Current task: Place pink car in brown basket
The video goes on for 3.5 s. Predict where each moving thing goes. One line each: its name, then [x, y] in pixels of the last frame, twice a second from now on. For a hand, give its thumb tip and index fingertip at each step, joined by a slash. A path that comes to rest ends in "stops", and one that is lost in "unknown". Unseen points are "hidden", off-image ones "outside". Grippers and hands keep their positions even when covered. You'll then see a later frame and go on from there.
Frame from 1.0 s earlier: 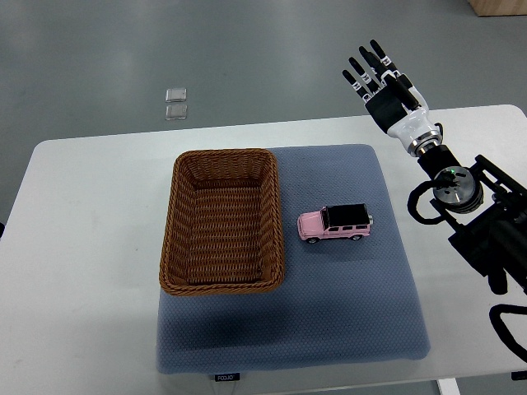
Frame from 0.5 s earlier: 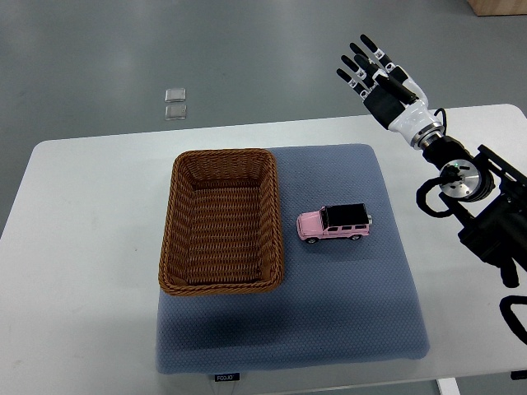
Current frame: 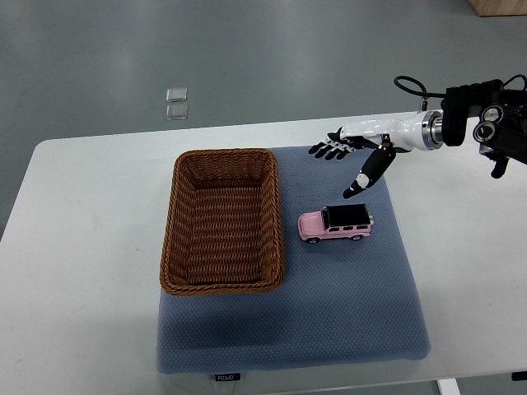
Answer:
pink toy car: [335, 223] [335, 223] [331, 201] [325, 174] [320, 146] [245, 183] [224, 207] [230, 213]
black and white robot hand: [346, 195]/[310, 151] [347, 224]/[311, 184] [343, 208]/[311, 172] [339, 182]/[311, 149] [334, 155]/[311, 125] [260, 191]/[237, 163] [239, 211]/[215, 187] [254, 157]/[240, 112]

